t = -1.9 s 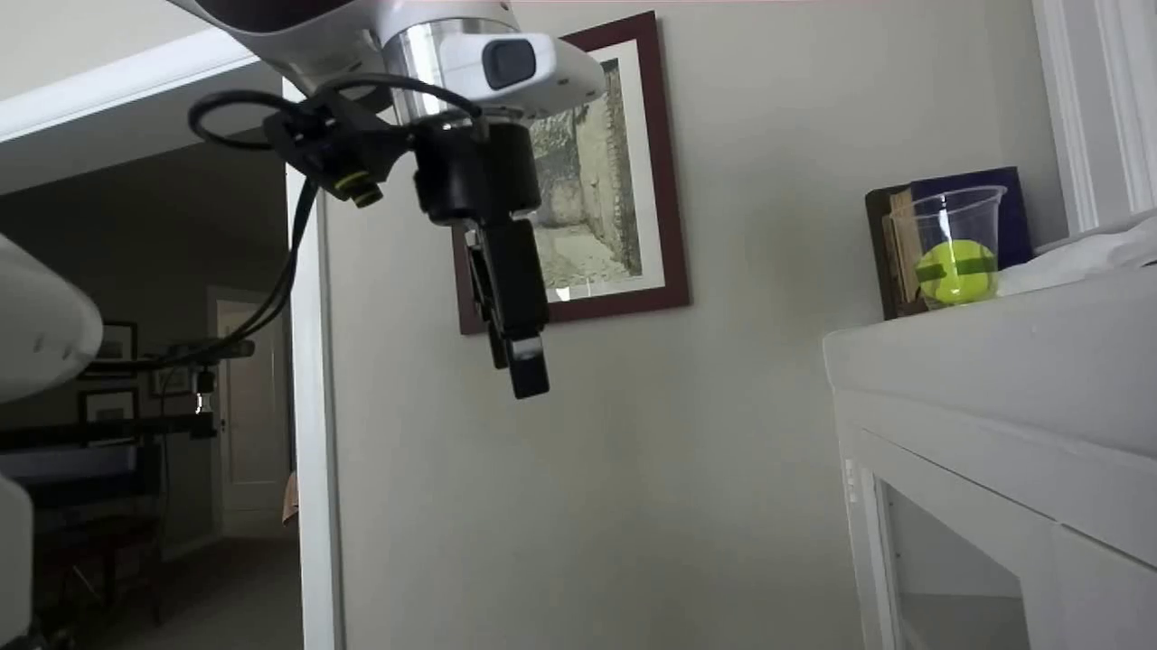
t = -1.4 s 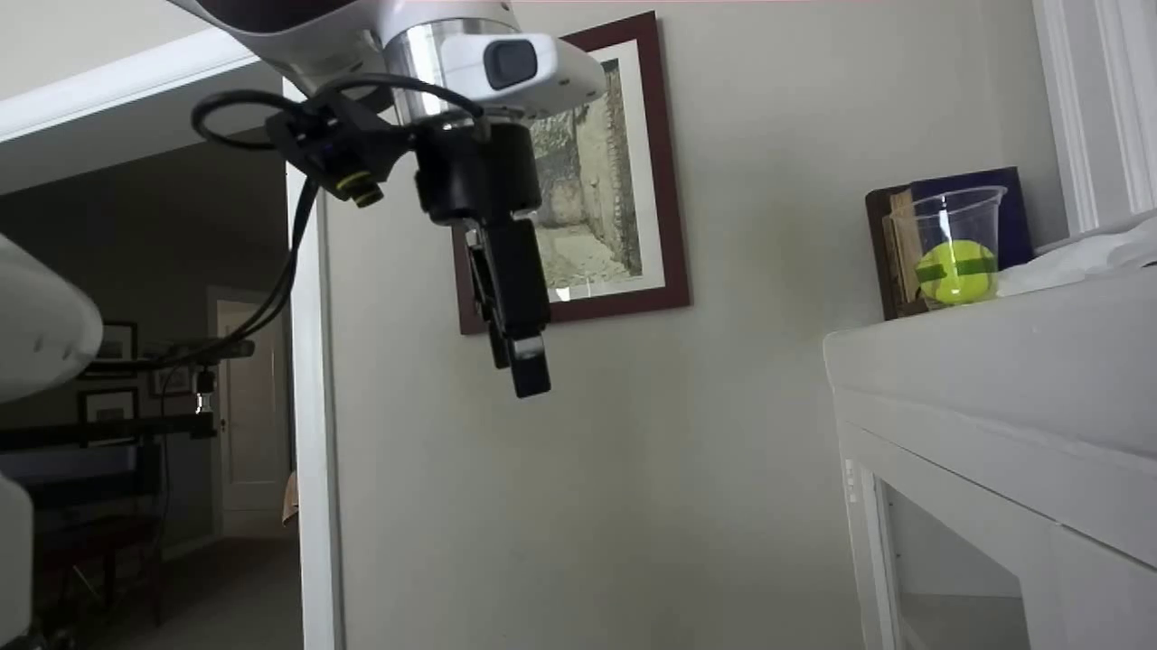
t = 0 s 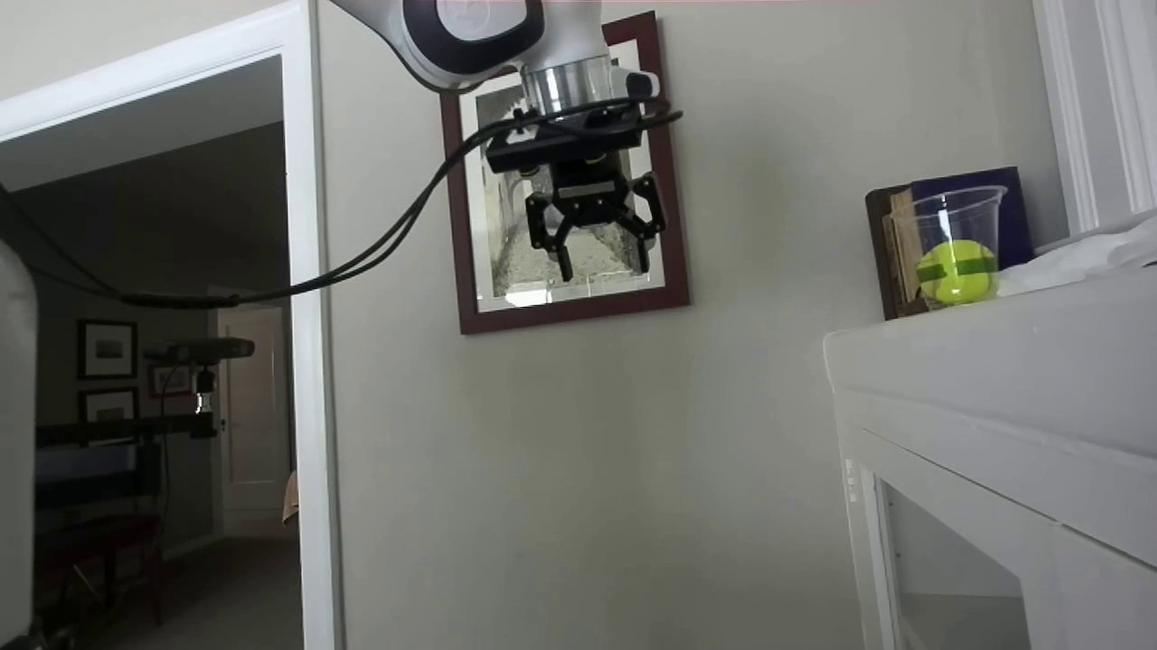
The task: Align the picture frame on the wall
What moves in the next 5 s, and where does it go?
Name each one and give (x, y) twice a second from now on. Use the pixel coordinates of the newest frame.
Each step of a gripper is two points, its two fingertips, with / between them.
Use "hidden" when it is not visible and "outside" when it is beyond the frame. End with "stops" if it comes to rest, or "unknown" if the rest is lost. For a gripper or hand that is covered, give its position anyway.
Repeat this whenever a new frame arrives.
gripper: (644, 271)/(573, 279) (647, 261)/(578, 270) (631, 274)/(566, 277) (634, 273)/(570, 277) (653, 259)/(596, 269) (666, 253)/(619, 266) (669, 254)/(627, 269) (675, 263)/(636, 278) (683, 267)/(645, 284) stops

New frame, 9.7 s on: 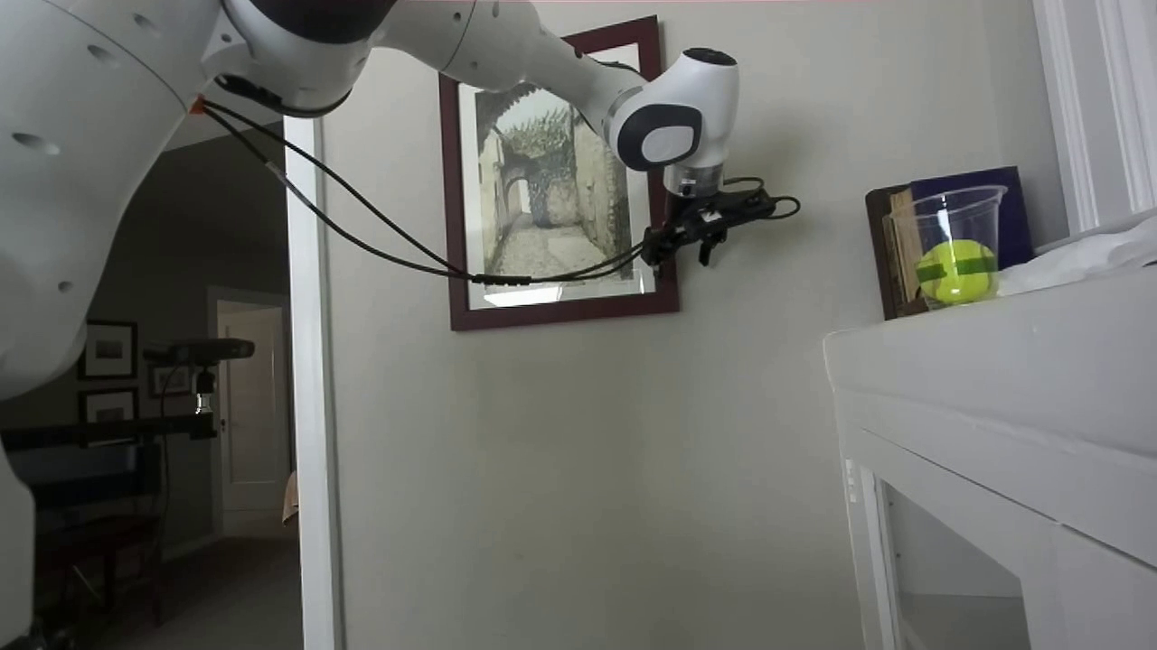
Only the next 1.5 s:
gripper: (702, 265)/(660, 279) (675, 233)/(628, 239) (621, 203)/(569, 197) (597, 196)/(542, 183)

